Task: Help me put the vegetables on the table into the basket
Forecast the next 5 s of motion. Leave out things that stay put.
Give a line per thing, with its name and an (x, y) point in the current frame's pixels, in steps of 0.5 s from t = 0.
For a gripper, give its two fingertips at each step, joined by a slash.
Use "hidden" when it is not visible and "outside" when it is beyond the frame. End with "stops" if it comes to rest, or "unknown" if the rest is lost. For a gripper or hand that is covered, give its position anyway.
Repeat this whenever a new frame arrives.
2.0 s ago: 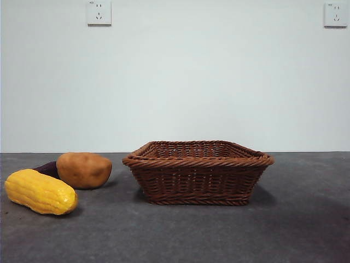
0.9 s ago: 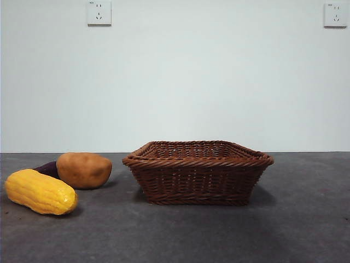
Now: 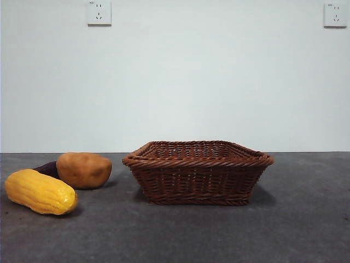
brown wicker basket: (198, 172) (198, 172) (198, 172) (198, 172) (201, 168) (213, 150) (238, 35) (256, 15) (256, 13) (255, 12) (261, 25)
yellow corn cob: (41, 192) (41, 192) (41, 192) (41, 192) (41, 192) (41, 192) (41, 192) (41, 192) (42, 192) (49, 185) (44, 110)
left gripper: outside outside outside outside outside outside (0, 90)/(35, 79) (0, 170)/(68, 156) (4, 187)/(69, 176) (28, 183)/(59, 169) (31, 116)/(61, 108)
right gripper: outside outside (267, 37)/(311, 65) (229, 116)/(271, 132) (220, 151)/(250, 159) (229, 131)/(239, 133) (248, 20)/(254, 21) outside outside outside outside

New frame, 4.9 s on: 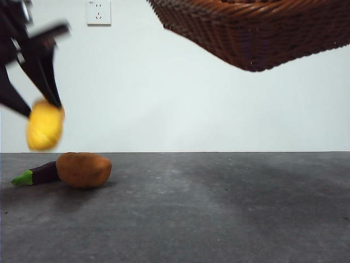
brown wicker basket: (264, 18) (244, 81) (212, 89) (204, 94) (260, 76) (278, 49) (280, 46) (278, 44) (277, 43) (277, 84) (244, 138)
yellow corn cob: (45, 125) (36, 5) (150, 58) (197, 87) (253, 72) (279, 43) (282, 39) (281, 37) (282, 36) (276, 76) (233, 129)
brown potato: (84, 170) (84, 170) (84, 170) (84, 170) (84, 170) (84, 170) (84, 170) (87, 169) (97, 159) (99, 65) (155, 25)
left gripper: (31, 116)/(61, 108) outside (175, 73)/(205, 64) (167, 67)/(221, 22) (76, 37)/(134, 9) (48, 129)/(107, 111) (55, 161)/(107, 140) (63, 171)/(104, 152) (76, 164)/(112, 149) (81, 68)/(115, 57) (136, 28)/(175, 6)
right gripper: outside (250, 63)/(256, 64) (222, 67)/(229, 68) (215, 71)/(221, 71) (269, 56)/(274, 57) (289, 30)/(294, 30) (290, 25)/(296, 26) (288, 24)/(293, 24) (288, 23)/(294, 24) (285, 62)/(291, 63) (252, 110)/(258, 110)

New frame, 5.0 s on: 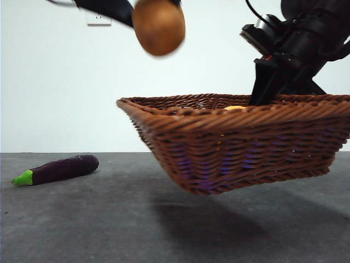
brown wicker basket: (242, 140) (231, 142) (232, 142) (237, 124) (241, 75) (241, 84) (241, 88) (227, 108) (220, 116) (221, 125) (222, 130)
yellow corn cob: (231, 130) (215, 132) (217, 132) (218, 114) (226, 70) (234, 76) (240, 79) (221, 101) (214, 109) (217, 118) (219, 123)
brown potato: (159, 26) (177, 110) (176, 118) (183, 103) (189, 58) (194, 64) (196, 69) (182, 91) (174, 99) (175, 109) (176, 115)
purple eggplant with green stem: (56, 170) (56, 170) (56, 170) (56, 170) (56, 170) (56, 168) (55, 93) hidden (186, 26) (202, 75) (212, 102)
left gripper: (139, 30)/(179, 7) (159, 111)/(200, 101) (158, 105)/(202, 79) (49, 51)/(88, 36) (64, 124)/(92, 124) (63, 165)/(86, 167) (60, 88)/(76, 89) outside (175, 24)/(193, 9) (187, 63)/(207, 33) (186, 59)/(204, 21)
right gripper: (250, 111)/(256, 112) (239, 112)/(246, 112) (239, 112)/(246, 112) (245, 99)/(252, 99) (254, 54)/(261, 54) (253, 58)/(259, 59) (252, 62)/(258, 62) (239, 86)/(244, 86) (232, 93)/(237, 93) (232, 99)/(238, 99) (232, 102)/(238, 102)

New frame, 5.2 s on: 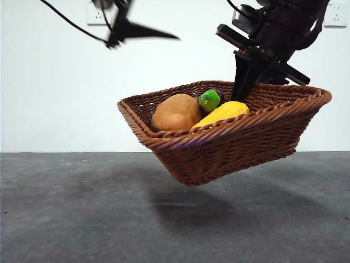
brown wicker basket: (223, 130) (262, 122) (295, 163) (295, 173) stops
yellow corn cob: (219, 123) (258, 117) (294, 161) (294, 170) stops
brown potato: (177, 116) (216, 109) (258, 152) (256, 157) stops
purple eggplant with green stem: (212, 102) (249, 98) (287, 142) (285, 153) stops
right gripper: (232, 102)/(238, 102) (273, 102)/(278, 102) (311, 145)/(316, 145) (303, 156)/(322, 159) (310, 105)/(337, 115) (330, 38)/(349, 55) outside outside outside outside outside

